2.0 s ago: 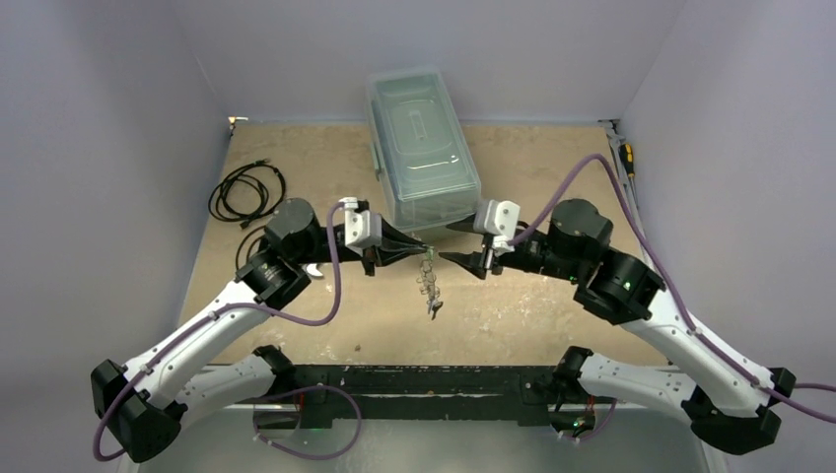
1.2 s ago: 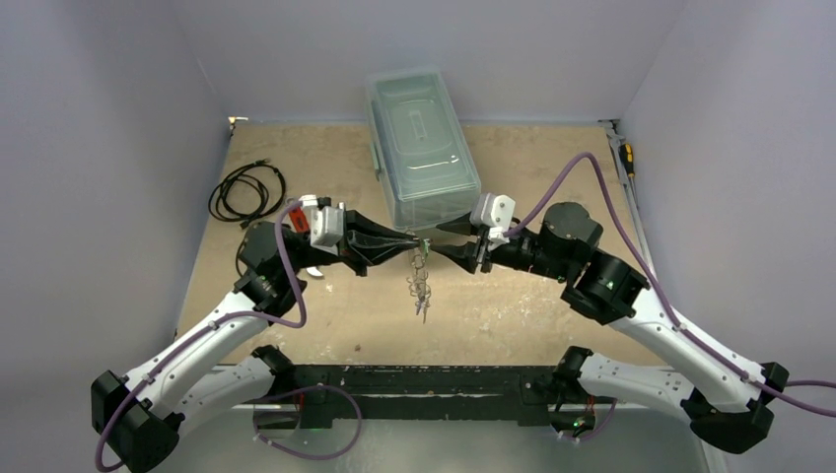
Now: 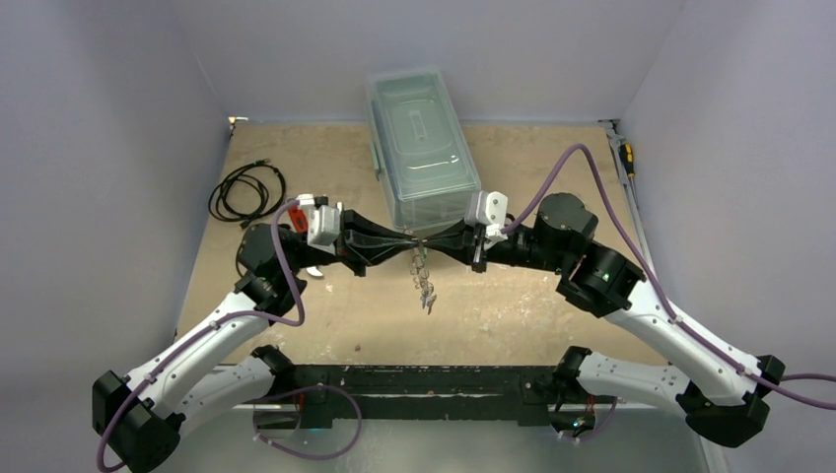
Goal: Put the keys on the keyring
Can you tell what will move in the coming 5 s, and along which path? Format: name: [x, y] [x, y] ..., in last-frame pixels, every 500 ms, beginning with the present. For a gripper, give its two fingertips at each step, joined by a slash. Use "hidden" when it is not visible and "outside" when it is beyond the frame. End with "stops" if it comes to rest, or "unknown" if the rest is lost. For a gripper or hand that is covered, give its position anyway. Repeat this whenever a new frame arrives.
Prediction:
large metal keyring plate: [421, 270] [417, 266] [409, 265] [400, 262] [390, 258] [376, 248] [369, 242] [364, 230] [367, 228] [383, 237] [391, 244]
key with green tag: [423, 246] [421, 246] [414, 245] [405, 243] [395, 240] [388, 233] [383, 231] [373, 206] hidden hidden hidden
key with blue tag: [428, 302] [422, 294] [411, 296] [402, 292] [393, 287] [375, 282] [368, 278] [357, 269] [371, 260] [415, 260] [405, 272]
robot's left gripper: [417, 238]/[418, 240] [415, 238]/[416, 240] [412, 231]/[412, 233] [406, 226]/[406, 227] [397, 219]/[397, 221] [387, 207]/[388, 208] [382, 206]/[383, 207] [369, 192]/[370, 193] [365, 189]/[366, 190] [374, 198]/[375, 199] [388, 213]/[388, 214]
robot's right gripper: [424, 240]/[424, 240] [421, 242]/[421, 241] [414, 238]/[414, 238] [405, 236]/[405, 235] [395, 233]/[395, 233] [382, 224]/[382, 224] [381, 225]/[381, 225] [362, 233]/[370, 217] [387, 255]/[397, 228] [410, 239]/[418, 217] [415, 220]/[419, 200]

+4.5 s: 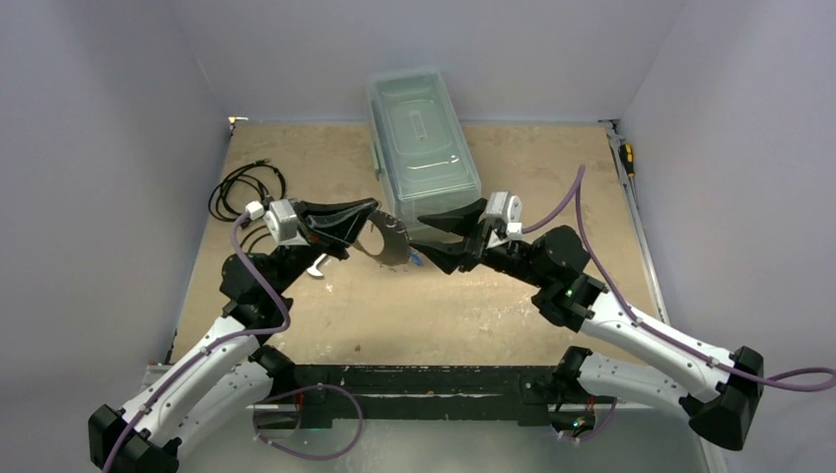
large metal keyring plate: [383, 236] [391, 244] [399, 251] [405, 254] [401, 254] [397, 255] [410, 254] [421, 268] [425, 276] [435, 267] [433, 260]
key with green tag: hidden hidden [400, 240] [401, 238] [399, 237] [402, 238] [422, 240] [436, 253] [439, 261] [443, 257] [442, 252]
key with blue tag: [415, 260] [405, 272] [399, 283] [422, 287] [415, 288] [403, 289] [406, 281] [413, 295] [418, 304] [434, 290] [438, 278]
robot's left gripper: [374, 198]/[375, 199] [388, 213]/[388, 214] [390, 214]/[391, 215] [390, 214]/[391, 216] [390, 214]/[391, 216] [385, 204]/[394, 229] [393, 205]/[403, 236] [418, 228]/[421, 246] [424, 237]/[425, 254] [429, 245]/[429, 252] [429, 242]/[429, 244]
robot's right gripper: [410, 239]/[418, 217] [415, 219]/[420, 200] [401, 232]/[402, 219] [395, 228]/[397, 217] [392, 223]/[392, 221] [394, 229]/[394, 229] [422, 214]/[422, 214] [428, 247]/[428, 247] [428, 247]/[428, 247] stops

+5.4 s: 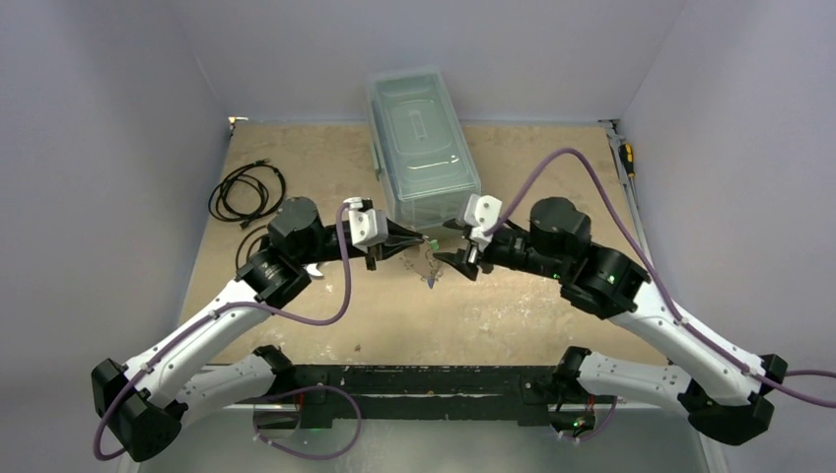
large metal keyring plate: [422, 259] [417, 302] [421, 307] [421, 307] [421, 307] [419, 306] [419, 305] [420, 304] [419, 302] [415, 295] [422, 272]
key with green tag: [434, 244] [450, 281] [445, 278] hidden hidden hidden hidden hidden hidden hidden [424, 248]
key with blue tag: [431, 280] [427, 329] [427, 332] [427, 332] [427, 332] [428, 331] [428, 330] [428, 328] [428, 327] [429, 321] [441, 285]
robot's left gripper: [424, 236]/[424, 238] [419, 234]/[419, 236] [402, 211]/[414, 233] [362, 226]/[389, 246] [357, 225]/[385, 243] [361, 227]/[389, 246] [363, 228]/[390, 247] [366, 230]/[392, 250] [365, 230]/[392, 250] [365, 222]/[392, 246] [365, 222]/[390, 256]
robot's right gripper: [434, 252]/[443, 224] [441, 248]/[453, 225] [442, 256]/[460, 244] [436, 280]/[450, 280] [443, 280]/[452, 282] [443, 274]/[449, 276] [443, 274]/[450, 276] [442, 271]/[443, 271] [442, 267]/[442, 267] [431, 259]/[432, 259] [427, 243]/[427, 243]

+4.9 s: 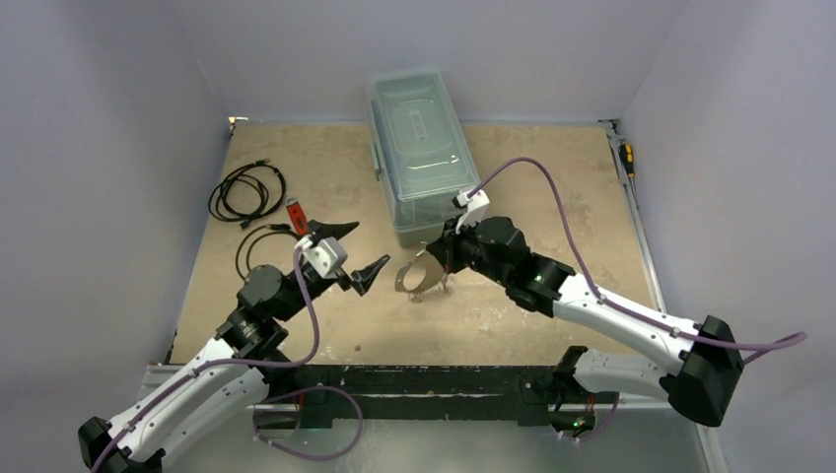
key with blue tag: [441, 286] [437, 280] [433, 275] [427, 281] [419, 297] [429, 292] [434, 291] [424, 295] stops
robot's left gripper: [361, 222]/[389, 254] [394, 234]/[408, 271] [410, 240]/[419, 264] [408, 239]/[418, 258] [415, 246]/[423, 261] [420, 247]/[427, 263] [422, 254]/[424, 260] [417, 248]/[421, 257] stops

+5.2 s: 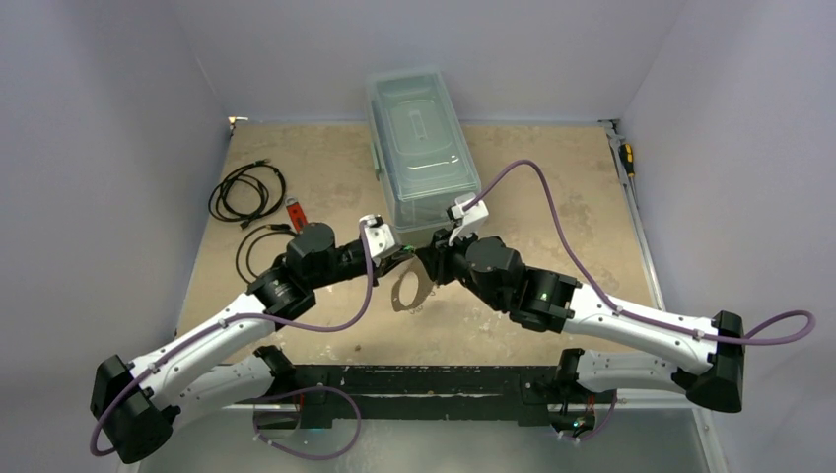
large metal keyring plate: [413, 284] [417, 278] [425, 273] [438, 295] [449, 312] [444, 309] [439, 307] stops
key with green tag: [409, 250] [412, 249] [421, 249] [428, 270] [428, 287] hidden hidden hidden hidden [385, 285] [385, 285]
key with blue tag: [430, 293] [441, 292] [452, 288] [446, 294] [449, 301] [455, 294] [461, 286] stops
robot's left gripper: [413, 250]/[414, 252] [401, 250]/[402, 252] [428, 253]/[429, 255] [450, 263]/[451, 265] [420, 302]/[421, 304] [407, 305]/[407, 306] [399, 286]/[400, 288] [358, 251]/[378, 274] [329, 228]/[369, 241] [285, 202]/[334, 201] [283, 206]/[332, 203]
robot's right gripper: [417, 249]/[424, 245] [428, 248]/[452, 240] [473, 239]/[498, 238] [516, 241]/[540, 245] [505, 240]/[532, 244] [497, 240]/[525, 244] [488, 240]/[517, 243] [476, 241]/[508, 243] [448, 249]/[482, 247] [457, 212]/[497, 212] [526, 202]/[565, 210]

